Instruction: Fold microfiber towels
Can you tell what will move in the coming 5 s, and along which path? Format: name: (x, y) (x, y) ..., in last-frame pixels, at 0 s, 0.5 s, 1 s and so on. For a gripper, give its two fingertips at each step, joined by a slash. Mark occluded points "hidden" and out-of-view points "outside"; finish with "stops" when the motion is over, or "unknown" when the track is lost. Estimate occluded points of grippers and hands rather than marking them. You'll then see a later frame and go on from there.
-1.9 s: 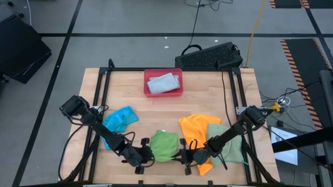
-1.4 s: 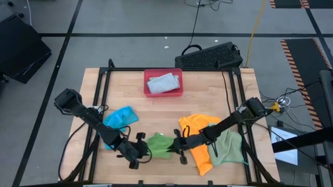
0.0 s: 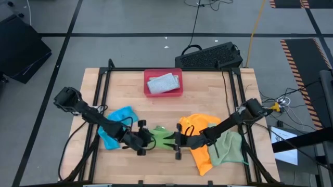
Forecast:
bright green microfiber towel: (161, 138) (160, 137) (159, 136) (161, 136) (161, 132) (162, 128) (162, 115) (162, 91) (163, 79) (163, 79) (163, 83)
robot's left gripper: (154, 135)/(154, 140) (153, 130)/(153, 134) (154, 136)/(154, 140) (157, 143)/(156, 152) (160, 138)/(159, 145) (160, 132)/(160, 133) (161, 121)/(161, 122) (161, 92)/(161, 93) (161, 77)/(162, 78) (162, 81)/(163, 83) (164, 82)/(166, 89)
robot's right gripper: (163, 143)/(163, 139) (163, 137)/(163, 137) (162, 138)/(162, 137) (170, 148)/(169, 142) (172, 149)/(171, 141) (170, 144)/(169, 136) (169, 134)/(170, 125) (178, 124)/(181, 116) (186, 118)/(190, 110) (188, 114)/(192, 106) (185, 114)/(189, 106)

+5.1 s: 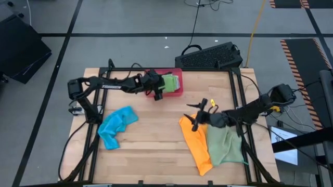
robot's left gripper: (162, 80)/(164, 87) (148, 73)/(150, 77) (148, 85)/(150, 88) (153, 83)/(155, 86) (155, 79)/(156, 82) (155, 78)/(157, 81) (156, 76)/(157, 79) (155, 77)/(157, 80) (150, 73)/(151, 77) (138, 102)/(139, 105) (128, 115)/(130, 121)
robot's right gripper: (184, 113)/(187, 105) (174, 84)/(174, 82) (164, 83)/(164, 83) (168, 77)/(168, 77) (170, 78)/(170, 78) (170, 78)/(170, 78) (167, 79)/(167, 79) (167, 84)/(167, 84) (169, 80)/(169, 80) (180, 99)/(180, 99) (185, 122)/(185, 122)

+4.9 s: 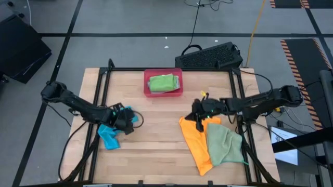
blue microfiber towel: (116, 126) (117, 126) (117, 127) (116, 127) (119, 130) (127, 134) (139, 139) (139, 140) (141, 140) (145, 139) (145, 139)
robot's left gripper: (130, 115)/(132, 119) (132, 117)/(135, 123) (139, 113)/(142, 118) (141, 115)/(143, 118) (145, 119)/(145, 119) (155, 131)/(155, 131) (155, 135)/(155, 135) (158, 136)/(158, 137) (158, 137)/(158, 138) (154, 131)/(155, 137) (154, 143)/(154, 150)
robot's right gripper: (185, 119)/(185, 119) (185, 123)/(185, 123) (185, 123)/(185, 123) (185, 123)/(185, 123) (186, 125)/(186, 125) (184, 131)/(184, 131) (161, 145)/(162, 139) (157, 141)/(158, 137) (161, 137)/(161, 137) (167, 138)/(167, 138) (167, 138)/(167, 137)

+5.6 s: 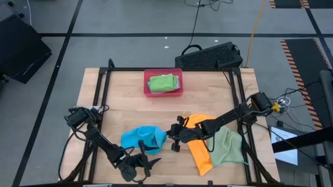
blue microfiber towel: (145, 139) (145, 139) (145, 139) (148, 140) (149, 140) (149, 140) (149, 140) (159, 136) (177, 129) (177, 122) (176, 115)
robot's left gripper: (159, 148)/(161, 158) (162, 140)/(166, 149) (154, 137)/(154, 137) (154, 140)/(154, 140) (149, 142)/(150, 146) (151, 141)/(152, 146) (152, 140)/(153, 145) (155, 134)/(156, 139) (165, 128)/(166, 134) (168, 133)/(170, 141) (165, 134)/(168, 142)
robot's right gripper: (165, 133)/(165, 133) (165, 133)/(165, 133) (165, 137)/(165, 136) (166, 140)/(166, 137) (172, 152)/(171, 147) (170, 152)/(168, 148) (166, 148)/(166, 147) (169, 125)/(169, 125) (178, 111)/(178, 111) (178, 96)/(178, 96) (180, 86)/(180, 86)

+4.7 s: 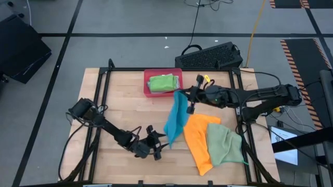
blue microfiber towel: (176, 118) (176, 114) (175, 116) (173, 118) (168, 127) (159, 145) (157, 137) (159, 125) (158, 124) stops
robot's left gripper: (167, 136)/(169, 144) (168, 136)/(171, 146) (172, 133)/(173, 143) (170, 130)/(170, 130) (153, 130)/(153, 130) (130, 146)/(130, 147) (137, 118)/(138, 119) (142, 116)/(142, 116) (139, 105)/(139, 105) (138, 103)/(139, 105) (136, 111)/(136, 112)
robot's right gripper: (179, 90)/(179, 90) (180, 85)/(180, 85) (180, 84)/(180, 84) (181, 90)/(181, 90) (177, 105)/(177, 105) (184, 133)/(184, 133) (180, 118)/(180, 118) (183, 107)/(183, 107) (181, 101)/(181, 99) (183, 104)/(184, 100) (184, 117)/(184, 113)

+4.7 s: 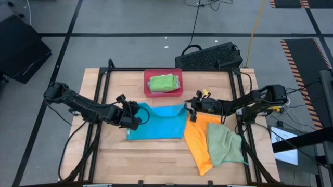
robot's left gripper: (137, 103)/(138, 104) (134, 110)/(135, 112) (135, 110)/(135, 112) (135, 110)/(135, 112) (132, 111)/(133, 112) (123, 107)/(127, 115) (132, 118)/(133, 122) (126, 106)/(128, 109) (126, 111)/(127, 115) (134, 109)/(135, 112) (137, 110)/(139, 114)
robot's right gripper: (182, 106)/(184, 101) (184, 118)/(184, 114) (184, 117)/(184, 114) (188, 118)/(188, 113) (185, 111)/(185, 110) (184, 109)/(184, 109) stops

